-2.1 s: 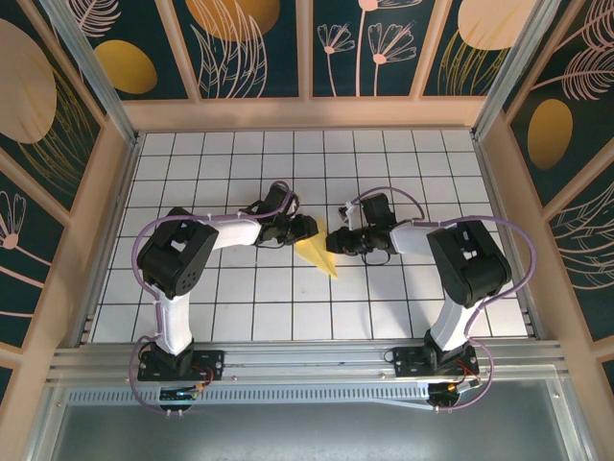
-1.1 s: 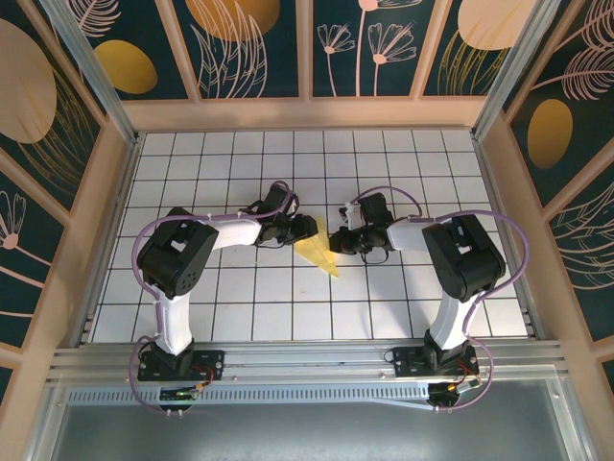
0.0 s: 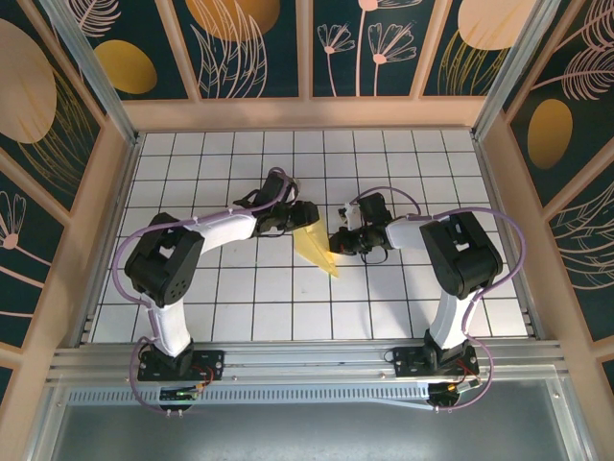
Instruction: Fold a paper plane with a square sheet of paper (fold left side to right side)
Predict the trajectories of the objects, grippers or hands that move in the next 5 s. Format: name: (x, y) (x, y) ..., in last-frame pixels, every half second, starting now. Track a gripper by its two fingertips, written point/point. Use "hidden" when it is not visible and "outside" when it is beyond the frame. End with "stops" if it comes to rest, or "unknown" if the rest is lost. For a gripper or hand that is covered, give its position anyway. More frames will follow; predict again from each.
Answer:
robot's left gripper: (305, 220)/(316, 216) (318, 231)/(320, 231) (317, 237)/(318, 236) stops
robot's right gripper: (329, 249)/(329, 249) (329, 249)/(329, 249) (329, 249)/(329, 249) (329, 249)/(329, 249) (329, 240)/(333, 241) (330, 249)/(330, 249) (328, 258)/(328, 258) (328, 263)/(328, 263) (329, 268)/(329, 268) (330, 271)/(330, 271) (329, 264)/(329, 264)

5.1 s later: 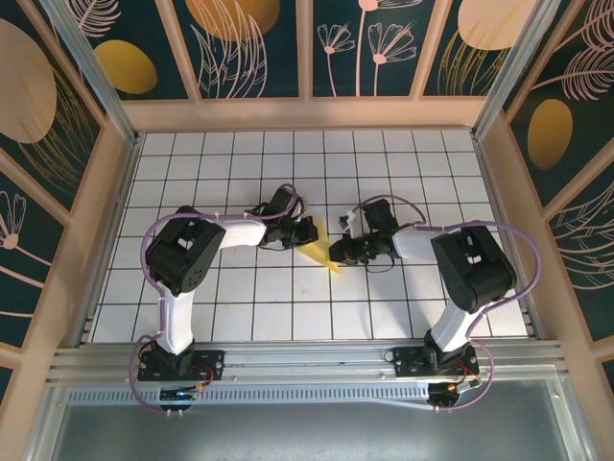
robot's right gripper: (327, 259)/(327, 259) (327, 262)/(327, 262) (328, 267)/(329, 267) (329, 269)/(329, 269) (331, 272)/(331, 272) (335, 276)/(335, 276) (330, 260)/(330, 261) stops

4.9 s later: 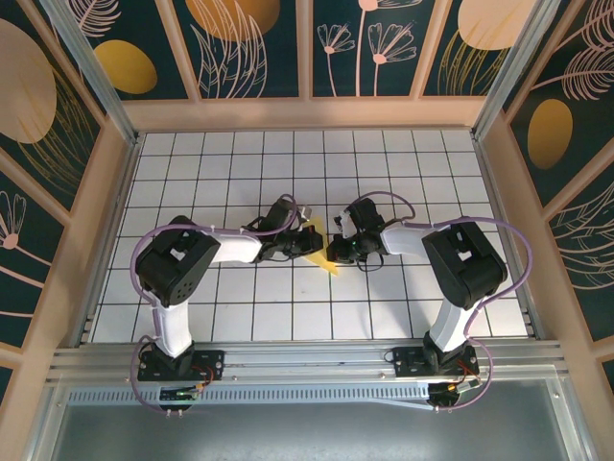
robot's left gripper: (323, 245)/(323, 245) (324, 240)/(324, 240) (320, 240)/(321, 240) (304, 226)/(304, 226) (291, 211)/(292, 211) (295, 207)/(295, 207) (317, 232)/(317, 232) stops
robot's right gripper: (329, 260)/(329, 260) (330, 260)/(330, 260) (330, 260)/(330, 260) (330, 260)/(330, 260) (330, 259)/(330, 259) (329, 259)/(330, 259) (329, 259)/(330, 259) (330, 256)/(330, 256) (325, 251)/(325, 251) stops

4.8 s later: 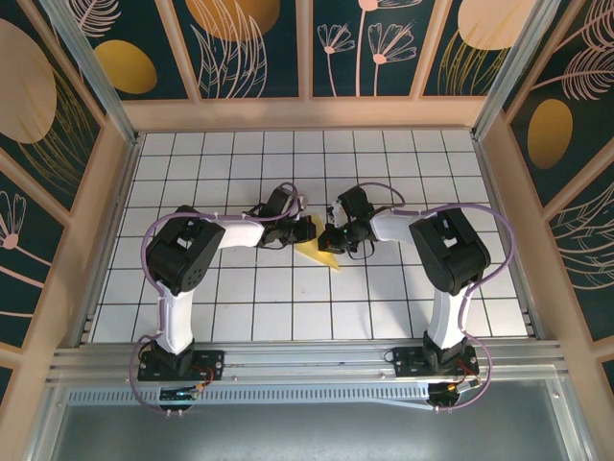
robot's right gripper: (319, 250)/(319, 250) (325, 255)/(325, 255) (326, 255)/(326, 255) (325, 260)/(326, 260) (329, 264)/(329, 265) (330, 266)/(330, 266) (339, 272)/(339, 272) (324, 248)/(324, 248) (321, 252)/(321, 252) (325, 257)/(325, 257) (339, 270)/(339, 270)

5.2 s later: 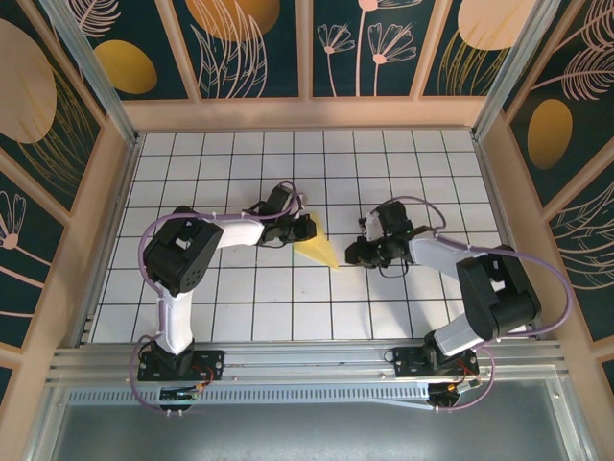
yellow folded paper: (311, 238) (311, 238) (311, 238) (314, 228) (318, 205) (316, 189) stops
robot's left gripper: (312, 232)/(314, 232) (289, 205)/(299, 203) (269, 231)/(280, 226) (264, 225)/(278, 220) (261, 197)/(277, 194) (298, 187)/(306, 188) (313, 188)/(317, 188) stops
robot's right gripper: (345, 261)/(347, 261) (334, 236)/(340, 236) (322, 235)/(326, 235) (321, 235)/(322, 235) (331, 199)/(331, 199) (331, 192)/(331, 192) (328, 192)/(328, 192) (329, 195)/(330, 194) (337, 202)/(342, 200) (327, 206)/(330, 205) (328, 197)/(328, 197)

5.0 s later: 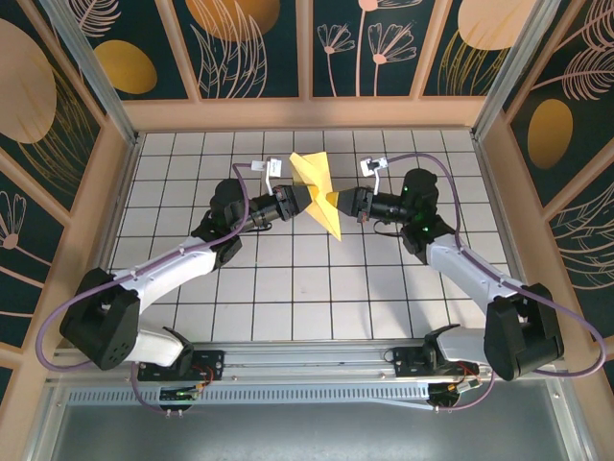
yellow folded paper: (317, 189) (312, 184) (324, 226) (330, 230) (331, 231) (333, 231) (334, 232) (332, 232) (327, 232) stops
robot's left gripper: (314, 189)/(317, 189) (261, 185)/(276, 182) (209, 204)/(226, 196) (216, 209)/(235, 200) (244, 209)/(265, 200) (296, 219)/(311, 212) (309, 221)/(321, 215) (318, 218)/(318, 218) (311, 209)/(312, 209) (313, 217)/(313, 217) (314, 218)/(314, 218)
robot's right gripper: (328, 197)/(328, 197) (319, 194)/(320, 194) (333, 229)/(333, 229) (325, 242)/(329, 238) (333, 219)/(348, 216) (378, 212)/(394, 219) (392, 209)/(402, 219) (390, 209)/(400, 219) (367, 221)/(374, 227) (334, 234)/(337, 235) (335, 231)/(342, 230)

